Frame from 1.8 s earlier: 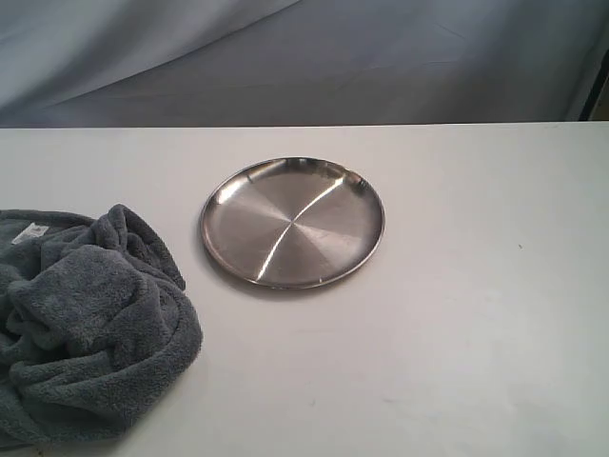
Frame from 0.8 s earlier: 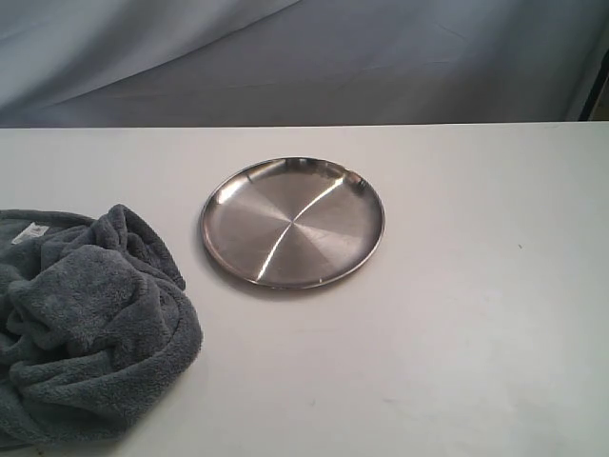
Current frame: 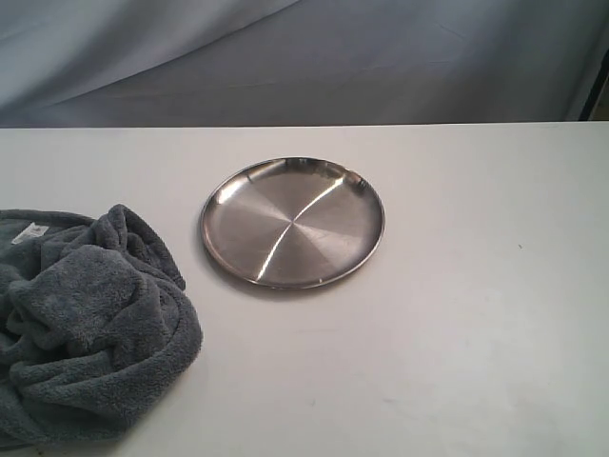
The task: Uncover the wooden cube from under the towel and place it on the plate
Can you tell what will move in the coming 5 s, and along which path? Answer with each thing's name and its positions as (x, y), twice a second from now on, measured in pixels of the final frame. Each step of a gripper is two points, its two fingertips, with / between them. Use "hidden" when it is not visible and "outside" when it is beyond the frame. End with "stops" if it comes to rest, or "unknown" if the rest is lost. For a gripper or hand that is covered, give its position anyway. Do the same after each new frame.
robot's left gripper: outside outside outside outside outside (7, 258)/(7, 258) (52, 328)/(52, 328) (121, 217)/(121, 217) outside (56, 293)/(56, 293) (55, 277)/(61, 282)

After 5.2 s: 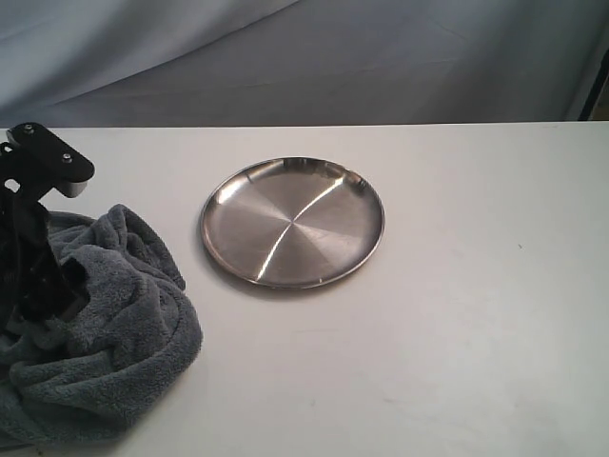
grey towel: (90, 326) (90, 326) (90, 326) (90, 326) (90, 326) (88, 325) (84, 324) (78, 310) (69, 285) (47, 246) (50, 229)
robot's left gripper: (29, 258)/(77, 301) (2, 261)/(70, 325) (7, 281)/(73, 345) (22, 296)/(87, 359) (29, 312)/(107, 356) (33, 329)/(102, 354) (64, 346)/(68, 348) (20, 302)/(24, 304) outside outside outside

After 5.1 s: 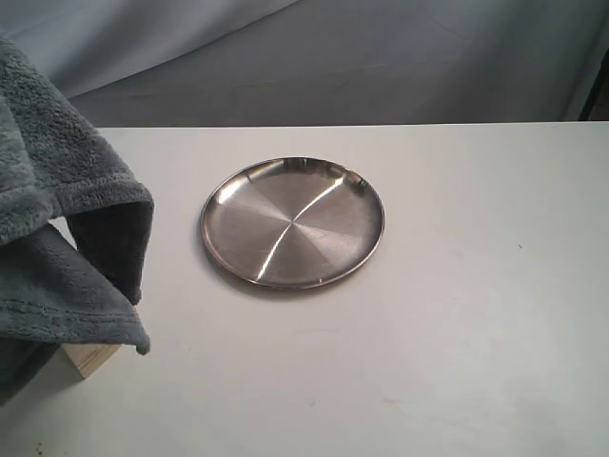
grey towel: (52, 227) (140, 273) (246, 345) (262, 373) stops
robot's left gripper: outside (66, 64)/(68, 66) (193, 278)/(195, 281) (192, 367)/(195, 370) (186, 417)/(193, 425) (163, 393)/outside (160, 329)/(228, 397) (138, 310)/(181, 343) (180, 333)/(199, 344) (184, 376)/(201, 389) (175, 303)/(192, 319)

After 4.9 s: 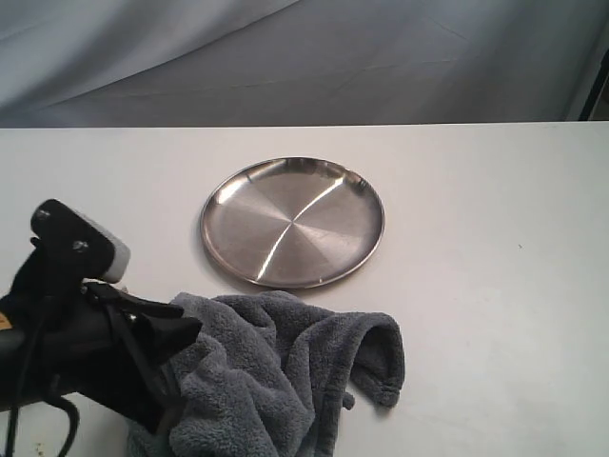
robot's left gripper: (182, 318)/(199, 333) (104, 237)/(104, 237) outside outside (38, 153)/(38, 154) (56, 157)/(56, 157) (4, 185)/(4, 185) (5, 200)/(5, 201) (4, 238)/(4, 238) outside/(55, 294) (31, 272)/(95, 333)

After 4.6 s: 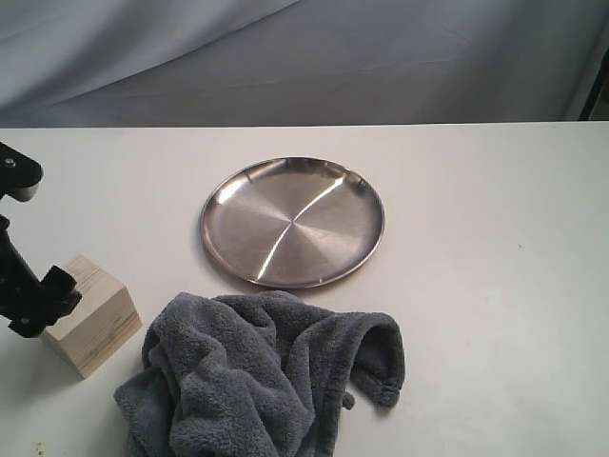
wooden cube: (79, 316) (79, 316) (80, 316) (83, 310) (81, 251) (104, 174) (183, 174) (252, 176) (279, 188) (280, 195) (280, 196)
robot's left gripper: outside/(70, 302) (38, 270)/(100, 331) (43, 277)/(103, 334) (60, 292)/(114, 330) (46, 232)/(107, 272) (42, 134)/(118, 166) (147, 153)/(210, 187) (236, 149)/(288, 177) (262, 168)/(308, 193) (262, 171)/(308, 193) (259, 176)/(307, 194)

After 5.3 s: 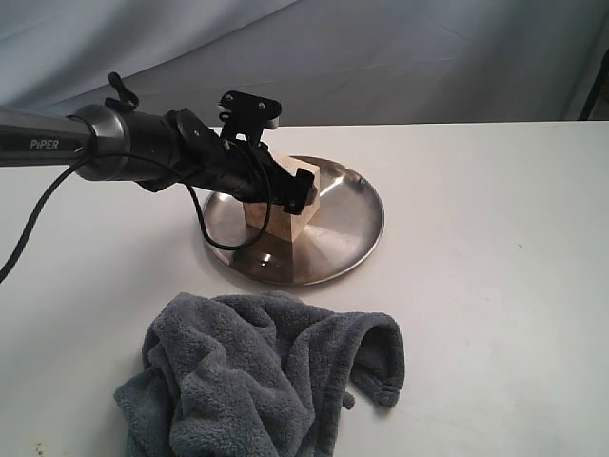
robot's left gripper: (258, 179)/(313, 197) (260, 183)/(318, 205) (231, 55)/(282, 74) (143, 103)/(156, 107) (68, 190)/(68, 190) (25, 200)/(26, 200) outside outside outside outside outside

